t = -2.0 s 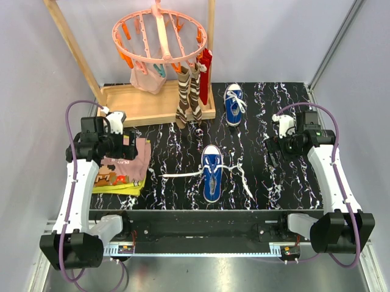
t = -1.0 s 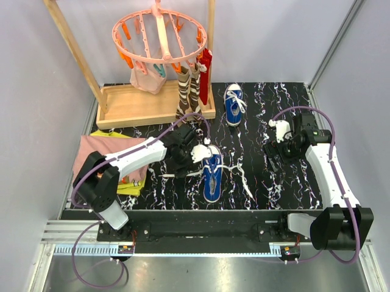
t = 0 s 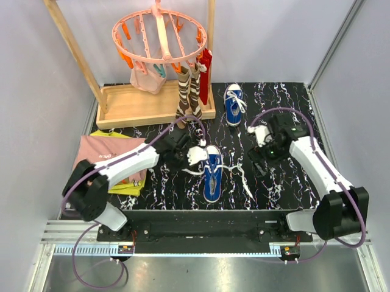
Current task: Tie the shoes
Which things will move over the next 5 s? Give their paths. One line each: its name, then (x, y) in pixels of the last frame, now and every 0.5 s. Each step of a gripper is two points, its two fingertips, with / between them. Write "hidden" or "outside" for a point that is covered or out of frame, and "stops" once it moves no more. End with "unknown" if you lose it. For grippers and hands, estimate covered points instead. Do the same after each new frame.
white shoelace: (214, 169) (214, 169) (214, 169) (213, 167) (209, 166) (204, 168) (202, 170) stops
robot's left gripper: (181, 169)/(181, 169) (186, 171)/(186, 171) (186, 173)/(186, 173) (182, 175)/(182, 175) (181, 180)/(181, 180) (180, 194)/(180, 194) (176, 199)/(176, 199) (179, 166)/(179, 166) (177, 160)/(177, 160) stops
robot's right gripper: (258, 175)/(272, 165) (251, 191)/(259, 181) (247, 189)/(250, 186) (243, 164)/(243, 164) (200, 136)/(200, 136) (168, 174)/(168, 174) (169, 184)/(172, 180) (205, 137)/(213, 128) (196, 181)/(201, 169) (177, 192)/(182, 181) (177, 188)/(181, 180)

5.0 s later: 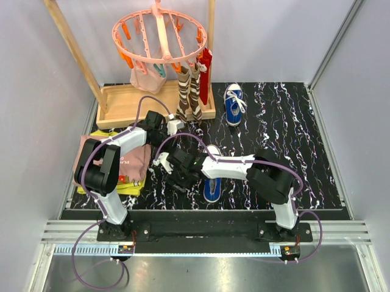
white shoelace: (200, 169) (200, 169) (204, 165) (208, 171) (207, 173) stops
robot's left gripper: (178, 159)/(178, 159) (179, 159)/(179, 159) (172, 163)/(172, 163) (167, 196)/(167, 196) (168, 195)/(168, 196) (198, 162)/(200, 166) (204, 159)/(207, 163) (206, 161)/(209, 164) (210, 161)/(212, 164) (211, 163)/(213, 166) (213, 163)/(213, 163)
robot's right gripper: (177, 189)/(181, 180) (183, 182)/(183, 182) (216, 166)/(216, 166) (238, 177)/(238, 177) (243, 183)/(243, 183) (236, 177)/(236, 177) (231, 177)/(231, 177) (231, 178)/(231, 178) (230, 180)/(230, 180) (230, 180)/(230, 180) (227, 180)/(227, 180)

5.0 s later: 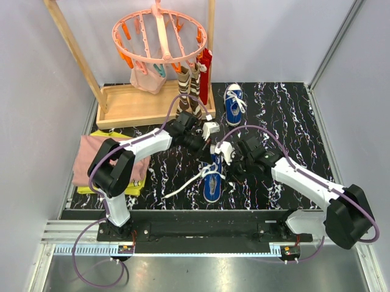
robot's left gripper: (213, 163)/(213, 163) (215, 163)/(215, 163) (214, 162)/(214, 162) (212, 164)/(212, 164) (212, 164)/(212, 164) (210, 166)/(210, 166) (212, 164)/(212, 164) (212, 165)/(212, 165) (206, 164)/(208, 166) (195, 155)/(198, 157) (204, 161)/(208, 164)
robot's right gripper: (227, 180)/(227, 180) (219, 175)/(219, 175) (217, 169)/(217, 169) (213, 165)/(213, 165) (211, 163)/(211, 163) (211, 164)/(211, 164) (210, 163)/(210, 163) stops

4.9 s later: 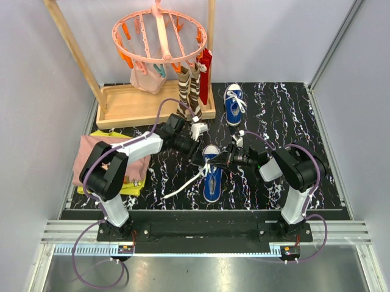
white shoelace: (202, 172) (202, 172) (202, 170) (202, 169) (201, 169) (201, 169) (201, 169) (201, 169) (205, 164) (212, 162) (213, 164)
robot's left gripper: (202, 163)/(205, 165) (207, 160)/(210, 162) (207, 161)/(207, 161) (205, 158)/(205, 158) (204, 157)/(204, 157) (204, 158)/(204, 158) (204, 160)/(204, 160) (204, 160)/(204, 160) (202, 158)/(202, 158) (195, 149)/(195, 149) (176, 150)/(176, 150)
robot's right gripper: (208, 162)/(208, 162) (208, 162)/(208, 162) (210, 160)/(211, 162) (214, 158)/(218, 150) (197, 188)/(192, 171) (186, 199)/(182, 190) (178, 195)/(172, 182) (178, 191)/(177, 190) (191, 182)/(191, 182) (231, 163)/(231, 163) (253, 163)/(253, 163)

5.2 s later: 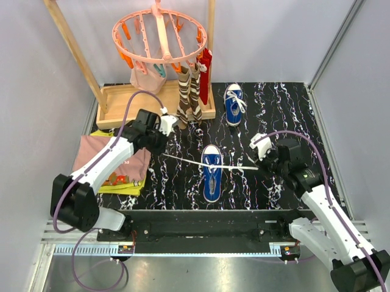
robot's left gripper: (164, 151)/(164, 151) (152, 153)/(152, 153) (149, 165)/(149, 165) (149, 169)/(149, 169) (155, 169)/(155, 169) (155, 162)/(162, 168) (155, 136)/(166, 155) (183, 164)/(184, 174) (188, 167)/(188, 172) (190, 171)/(190, 171) (202, 165)/(202, 165)
robot's right gripper: (257, 165)/(257, 165) (264, 170)/(264, 170) (260, 177)/(260, 177) (259, 172)/(259, 172) (257, 174)/(257, 174) (252, 169)/(260, 160) (247, 158)/(260, 141) (244, 175)/(251, 157) (249, 183)/(256, 166) stops

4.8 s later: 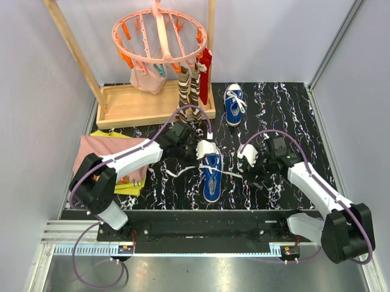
robot's left gripper: (199, 165)/(199, 165) (201, 163)/(201, 163) (205, 160)/(205, 160) (206, 160)/(206, 160) (206, 160)/(206, 160) (207, 164)/(207, 164) (203, 167)/(203, 167) (203, 168)/(203, 168) (202, 169)/(202, 169) (201, 166)/(201, 166) (201, 165)/(201, 165)
robot's right gripper: (250, 183)/(256, 167) (246, 182)/(249, 173) (247, 181)/(250, 171) (250, 179)/(254, 167) (251, 175)/(251, 175) (232, 131)/(232, 131) (204, 151)/(204, 151) (195, 160)/(195, 160) (187, 158)/(188, 157) (202, 149)/(206, 144) (204, 160)/(208, 155)

